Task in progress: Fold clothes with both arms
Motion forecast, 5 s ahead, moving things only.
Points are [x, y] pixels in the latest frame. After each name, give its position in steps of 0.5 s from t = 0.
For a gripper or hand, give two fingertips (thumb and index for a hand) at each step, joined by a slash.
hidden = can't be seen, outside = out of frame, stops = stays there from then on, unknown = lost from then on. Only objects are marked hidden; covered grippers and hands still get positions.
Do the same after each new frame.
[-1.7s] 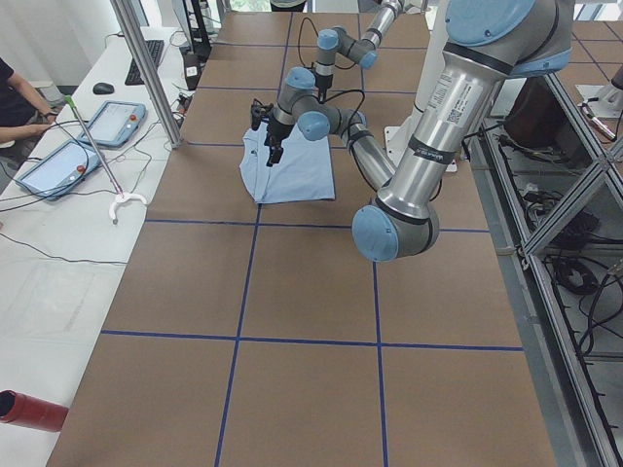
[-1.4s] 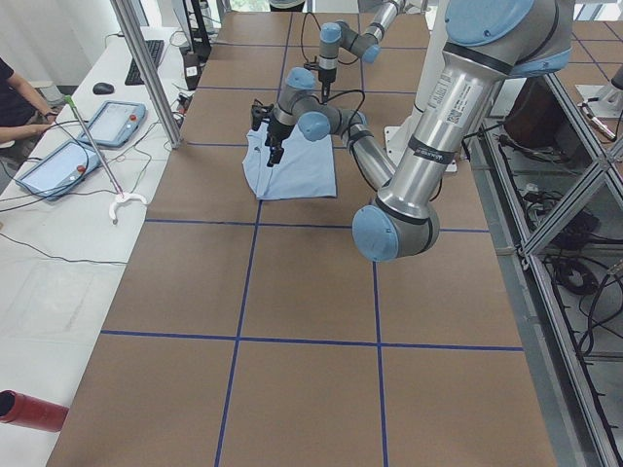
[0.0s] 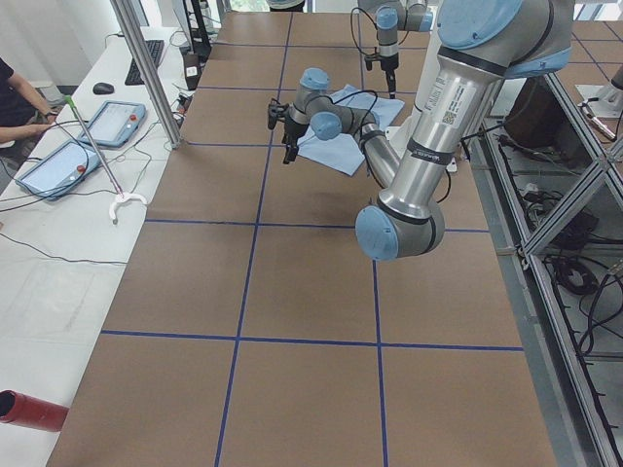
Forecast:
light blue shirt: [342, 130] [342, 130] [342, 130] [342, 130] [342, 130] [342, 130] [340, 131] [335, 132] [330, 133] [311, 140] [293, 146]
robot's left gripper: [285, 164]/[284, 145] [328, 165]/[321, 147] [348, 171]/[336, 157] [353, 177]/[341, 164] [360, 176]/[349, 165] [358, 175]/[350, 168] [352, 170]/[351, 169] [343, 169]/[343, 169] [309, 169]/[309, 169] [266, 166]/[266, 165] [229, 164]/[229, 164]
robot's right gripper: [393, 99]/[392, 94] [364, 85]/[365, 80] [348, 82]/[351, 77] [347, 82]/[350, 78] [346, 82]/[349, 78] [346, 82]/[349, 77] [346, 82]/[349, 77] [345, 83]/[348, 78] [344, 83]/[347, 78] [339, 85]/[343, 81] [334, 89]/[338, 84]

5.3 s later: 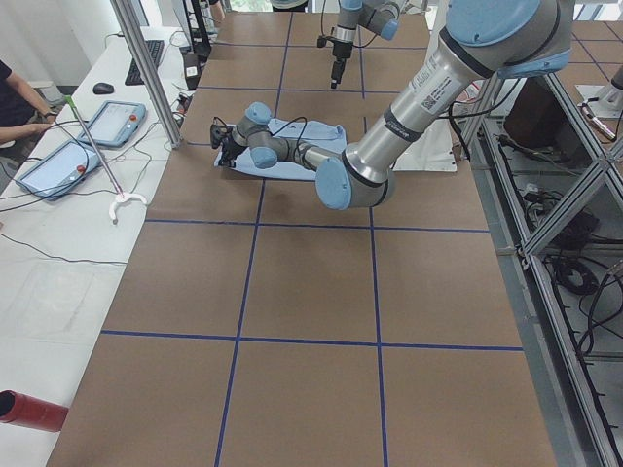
robot's left gripper: [221, 165]/[221, 164] [214, 174]/[214, 158] [232, 177]/[233, 156] [247, 169]/[248, 148] [250, 171]/[251, 149] [250, 173]/[251, 151] stops
robot's right gripper: [334, 90]/[338, 85] [326, 96]/[329, 91] [323, 114]/[321, 103] [333, 131]/[321, 118] [332, 139]/[320, 129] [334, 137]/[324, 130] [335, 134]/[329, 130] [335, 135]/[330, 131] stops

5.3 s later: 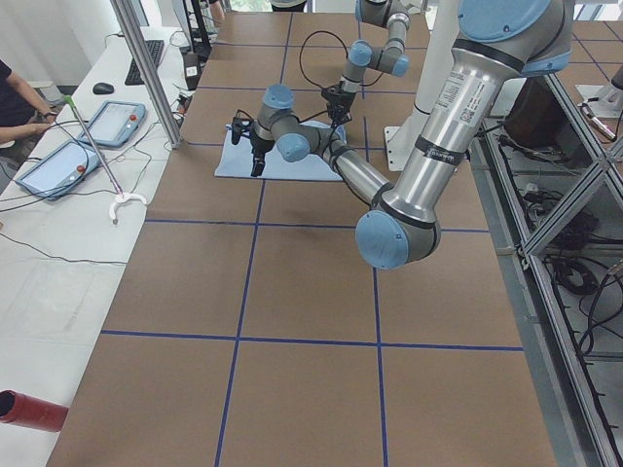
robot's left gripper: [253, 176]/[254, 155] [254, 175]/[255, 154] [254, 178]/[254, 158] [254, 177]/[255, 156] [282, 174]/[280, 153] [338, 168]/[328, 150] [362, 173]/[349, 158] [364, 175]/[353, 161] [361, 175]/[352, 164] [357, 170]/[355, 167] [357, 164]/[357, 163]
robot's right gripper: [333, 131]/[333, 131] [336, 120]/[336, 120] [345, 111]/[345, 111] [339, 110]/[336, 102] [332, 103]/[328, 94] stops

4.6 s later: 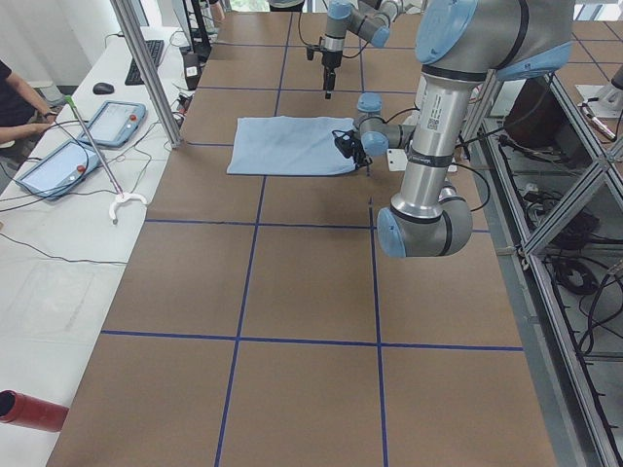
light blue shirt: [293, 146] [294, 146] [295, 145] [295, 145] [295, 145] [295, 145] [295, 145] [295, 145] [296, 144] [305, 146] [308, 147]
human hand on the right: [50, 121]/[56, 121] [50, 121]/[56, 121] [50, 121]/[56, 121] [50, 121]/[56, 121] outside outside outside outside [1, 74]/[0, 80] outside outside
robot's left gripper: [357, 169]/[356, 167] [357, 163]/[357, 162] [358, 158]/[357, 158] [358, 158]/[357, 157] [358, 157]/[357, 156] [358, 157]/[357, 156] [357, 157]/[357, 156] [357, 157]/[357, 156] [358, 153]/[357, 152] [366, 144]/[366, 143] [377, 141]/[377, 140]
robot's right gripper: [328, 99]/[326, 91] [329, 101]/[328, 93] [343, 116]/[347, 107] [346, 124]/[354, 114] [347, 126]/[355, 117] [348, 128]/[355, 119] [348, 128]/[353, 121] [348, 125]/[348, 124] [346, 124]/[346, 124] [356, 116]/[356, 116] [364, 115]/[364, 115]

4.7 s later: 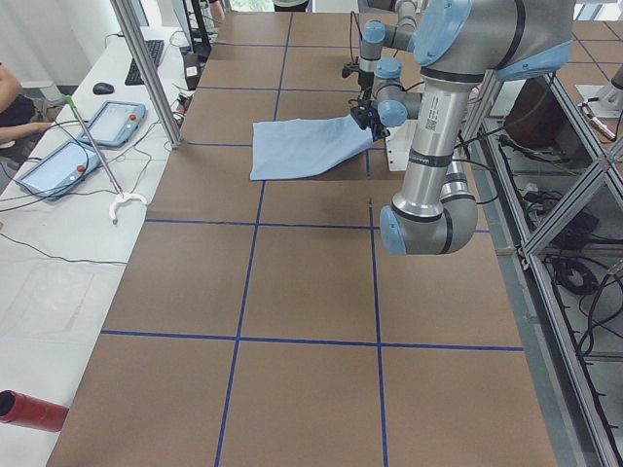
light blue shirt: [311, 147] [306, 148] [302, 149] [296, 150] [291, 151] stops
robot's left gripper: [374, 141]/[373, 140] [372, 140]/[371, 140] [339, 142]/[338, 141] [307, 149]/[307, 149] [275, 158]/[274, 156] [255, 174]/[251, 163] [258, 171]/[252, 152] [262, 171]/[256, 151] stops
robot's right gripper: [363, 115]/[363, 115] [356, 116]/[356, 116] [321, 115]/[321, 115] [297, 118]/[297, 118] [278, 125]/[278, 125] [263, 121]/[269, 117] [263, 118]/[273, 110] [293, 134]/[295, 122] [314, 145]/[309, 131] [317, 145]/[313, 136] [321, 142]/[319, 138]

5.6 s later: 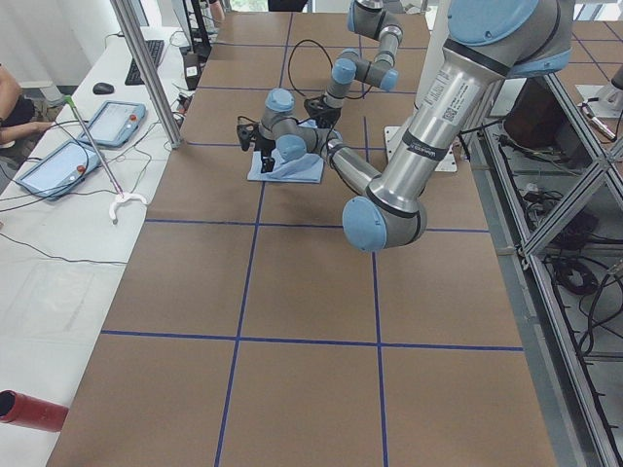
human hand on the right: outside outside outside outside outside outside [8, 134]/[10, 140] [29, 128]/[33, 132] [50, 122]/[56, 123] stops
robot's left gripper: [263, 172]/[257, 152] [263, 173]/[257, 153] [263, 173]/[257, 153] [263, 171]/[258, 151] [263, 171]/[257, 151] [260, 169]/[255, 149] [231, 183]/[235, 162] [197, 237]/[214, 216] [222, 313]/[244, 286] [244, 348]/[261, 316] [250, 357]/[263, 324]
robot's right gripper: [321, 143]/[319, 138] [320, 142]/[318, 139] [312, 136]/[312, 136] [288, 122]/[288, 122] [277, 124]/[276, 122] [267, 118]/[263, 105] [251, 78]/[247, 65] [260, 27]/[254, 17] [284, 16]/[279, 9] [293, 18]/[292, 11] [306, 17]/[306, 9]

